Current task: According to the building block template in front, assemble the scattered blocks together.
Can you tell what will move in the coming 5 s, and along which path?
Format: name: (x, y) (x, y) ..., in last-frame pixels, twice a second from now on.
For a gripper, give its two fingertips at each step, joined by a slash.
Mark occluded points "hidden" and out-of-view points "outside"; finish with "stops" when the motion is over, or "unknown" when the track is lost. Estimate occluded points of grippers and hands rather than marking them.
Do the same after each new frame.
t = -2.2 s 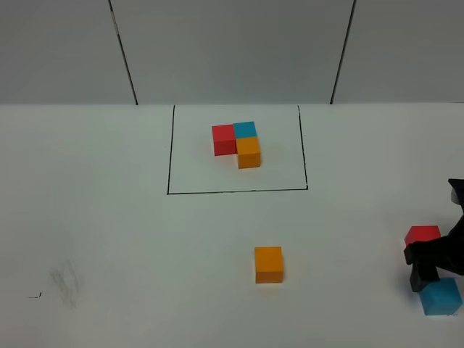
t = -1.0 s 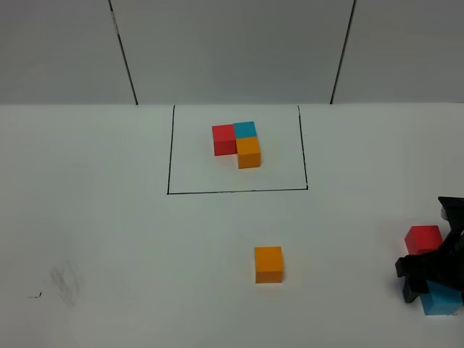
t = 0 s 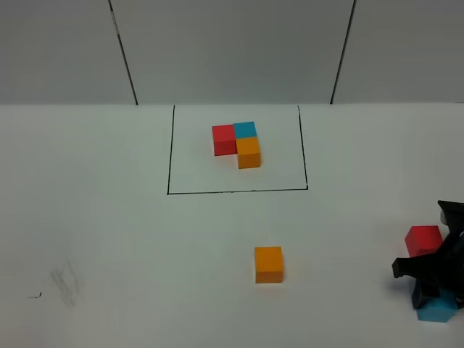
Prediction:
blue cube: (436, 303) (423, 291) (401, 282) (383, 263) (371, 235) (358, 227) (323, 209) (292, 200) (272, 193) (278, 192) (285, 206)
black robot gripper: (416, 308)/(458, 309) (403, 293)/(445, 296) (380, 286)/(422, 287) (361, 268)/(403, 266) (349, 241)/(390, 235) (335, 233)/(377, 227) (302, 214)/(340, 206) (273, 205)/(310, 197) (254, 198)/(289, 191) (260, 198)/(294, 191) (268, 211)/(300, 206)

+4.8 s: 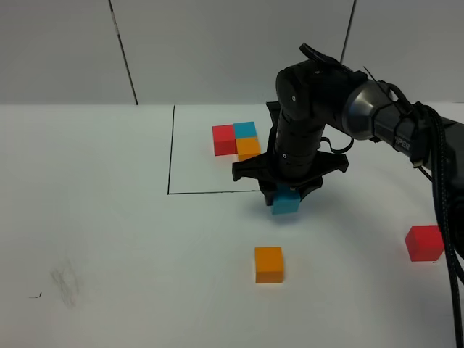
blue cube: (286, 199) (284, 216) (269, 221) (267, 223) (268, 228) (268, 229) (268, 233) (267, 238) (267, 240) (267, 241) (267, 232)
orange cube: (269, 265) (269, 265) (269, 265) (269, 265) (269, 265) (269, 265) (269, 265) (269, 265) (270, 263) (270, 263) (271, 255)
black robot gripper: (268, 205)/(301, 200) (268, 220)/(299, 216) (253, 226)/(284, 221) (251, 229)/(282, 224) (251, 236)/(282, 231) (252, 238)/(282, 233) (251, 243)/(281, 238) (251, 248)/(281, 242) (251, 251)/(281, 245) (251, 251)/(281, 245) (251, 241)/(282, 235)

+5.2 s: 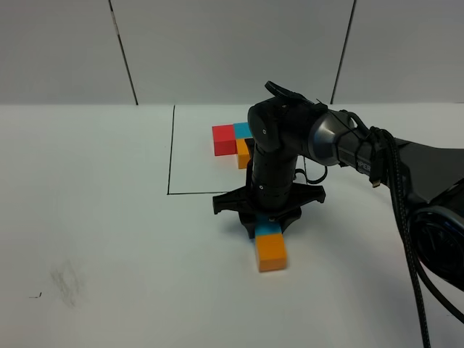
black robot gripper: (251, 238)/(282, 232) (251, 236)/(282, 231) (251, 236)/(282, 231) (249, 240)/(283, 235) (246, 244)/(285, 239) (249, 222)/(291, 215) (253, 192)/(299, 181) (263, 141)/(315, 133) (362, 161)/(414, 159) (420, 182)/(463, 184) (422, 197)/(463, 200)

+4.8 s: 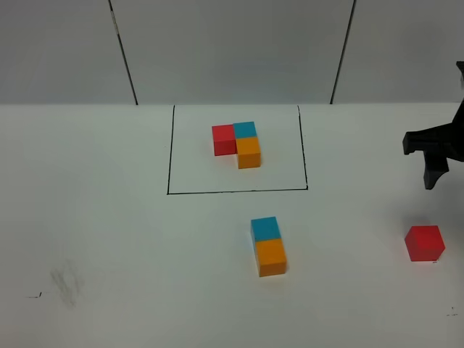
black robot gripper: (428, 189)/(463, 192) (418, 205)/(463, 209) (424, 221)/(461, 225) (405, 227)/(453, 231) (404, 233)/(451, 236) (402, 244)/(448, 246) (407, 245)/(453, 245) (404, 250)/(450, 250) (407, 251)/(445, 249) (407, 253)/(443, 250) (406, 246)/(442, 243)

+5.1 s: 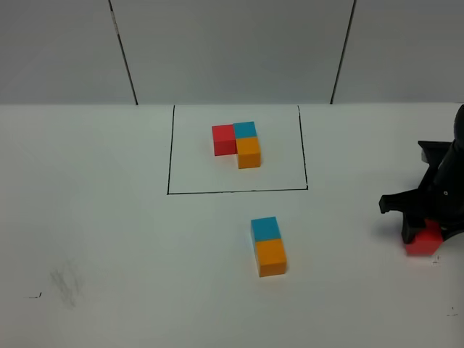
red cube: (423, 237) (448, 217) (362, 187) (291, 185) (267, 193) (247, 195) (233, 200) (232, 211) (230, 220) (229, 225) (232, 235)
black robot gripper: (406, 244)/(442, 241) (430, 225)/(462, 221) (355, 207)/(372, 185) (301, 217)/(294, 194) (291, 229)/(271, 205) (278, 227)/(254, 205) (261, 228)/(240, 208) (256, 237)/(237, 217) (249, 245)/(234, 224) (243, 250)/(232, 228) (244, 260)/(234, 236)

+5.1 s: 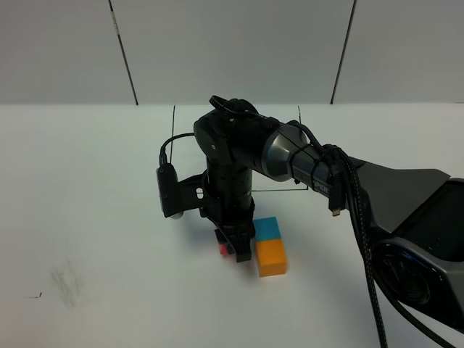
red cube: (233, 237) (231, 238) (232, 241) (232, 242) (236, 242) (239, 240) (241, 238) stops
black robot gripper: (244, 261)/(234, 238) (242, 262)/(233, 239) (242, 265)/(233, 242) (240, 267)/(233, 243) (243, 266)/(237, 242) (244, 265)/(240, 241) (244, 264)/(242, 240) stops

